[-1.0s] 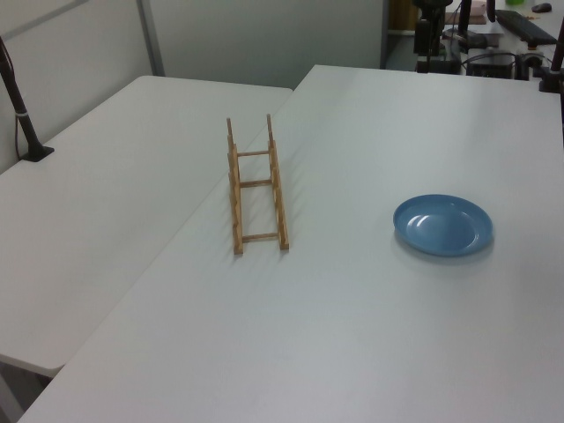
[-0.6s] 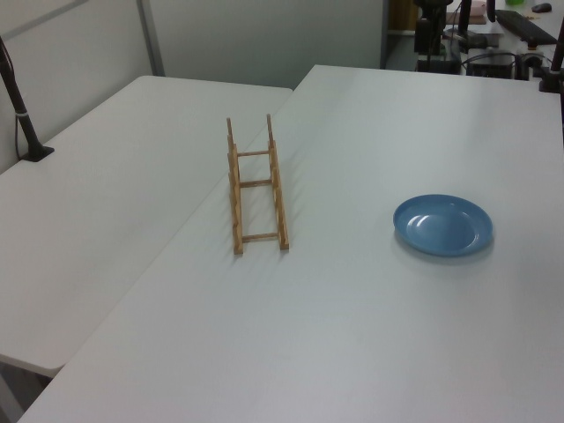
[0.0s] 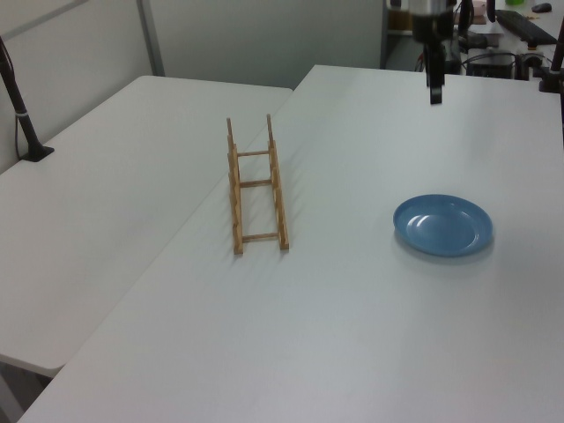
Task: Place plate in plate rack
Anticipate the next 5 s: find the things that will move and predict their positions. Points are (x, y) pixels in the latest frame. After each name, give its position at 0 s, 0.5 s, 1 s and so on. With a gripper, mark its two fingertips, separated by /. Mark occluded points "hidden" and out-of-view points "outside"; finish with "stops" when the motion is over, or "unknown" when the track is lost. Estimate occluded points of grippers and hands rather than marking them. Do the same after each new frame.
blue plate: (442, 226) (442, 226) (443, 226) (432, 218) (405, 175) (342, 122) (296, 101) (275, 103) (255, 113) (246, 126) (250, 148)
gripper: (433, 85)/(436, 102) (430, 157)/(441, 171) (427, 198)/(431, 206) (420, 189)/(421, 190) (398, 141)/(398, 142) (360, 86)/(359, 87) (330, 72)/(329, 73) (310, 73)/(309, 74) (291, 83)/(289, 85) (287, 98)/(285, 100) (285, 124)/(283, 126)

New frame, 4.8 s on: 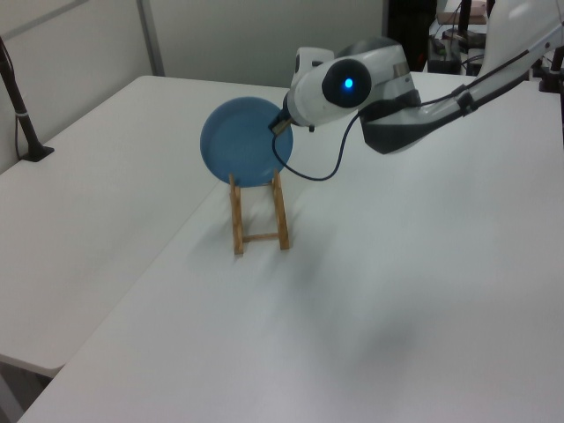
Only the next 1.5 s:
blue plate: (246, 142) (256, 159) stops
gripper: (285, 116)/(283, 117) (291, 124)/(279, 135) (303, 95)/(270, 116) (334, 87)/(309, 111)

